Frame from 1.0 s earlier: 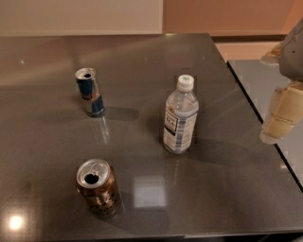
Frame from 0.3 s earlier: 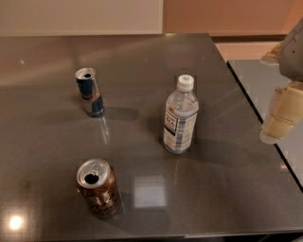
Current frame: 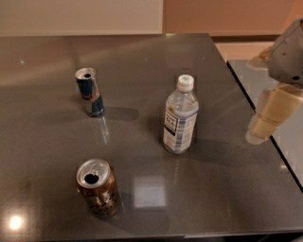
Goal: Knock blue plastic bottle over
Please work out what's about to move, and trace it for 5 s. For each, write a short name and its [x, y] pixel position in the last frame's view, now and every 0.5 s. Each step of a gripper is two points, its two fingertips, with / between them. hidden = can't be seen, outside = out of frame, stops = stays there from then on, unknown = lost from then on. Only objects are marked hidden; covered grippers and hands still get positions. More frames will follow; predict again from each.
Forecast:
clear plastic bottle with blue label: [180, 118] [180, 118] [180, 118] [180, 118] [180, 118] [180, 119] [182, 113] [188, 105] [199, 97] [206, 109] [207, 118]
robot gripper: [248, 64]/[252, 140] [220, 74]/[225, 143] [205, 79]/[211, 144] [197, 81]/[202, 146] [188, 83]/[193, 148] [181, 96]/[181, 133] [180, 94]/[179, 122] [184, 86]/[183, 114] [191, 81]/[191, 107] [196, 93]/[200, 119] [196, 102]/[202, 129]

